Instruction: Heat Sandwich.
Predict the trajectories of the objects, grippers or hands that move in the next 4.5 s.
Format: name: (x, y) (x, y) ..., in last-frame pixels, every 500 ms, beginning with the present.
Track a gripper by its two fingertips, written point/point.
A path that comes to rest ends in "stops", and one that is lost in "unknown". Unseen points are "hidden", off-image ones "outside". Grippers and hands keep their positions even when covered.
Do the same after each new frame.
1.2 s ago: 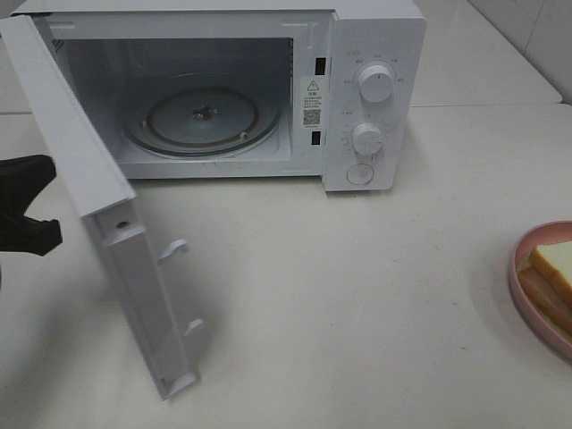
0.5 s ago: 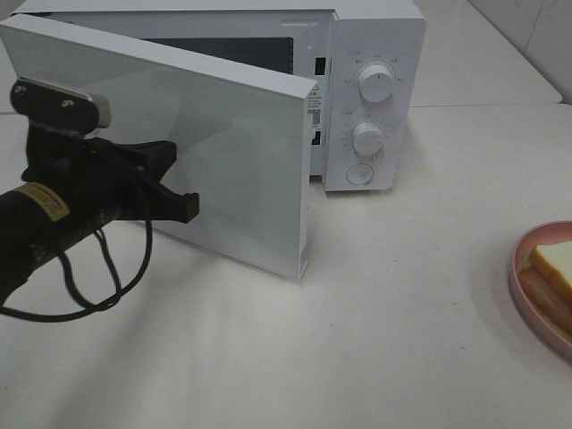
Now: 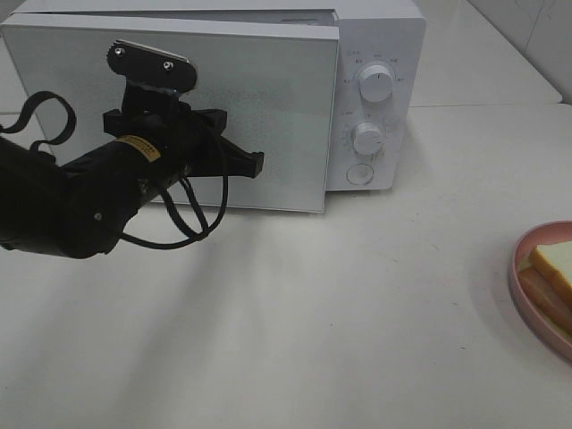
black robot gripper: (225, 118)/(262, 163) (240, 131)/(275, 175) (254, 145)/(287, 187) (265, 156)/(298, 197) outside outside outside outside outside outside

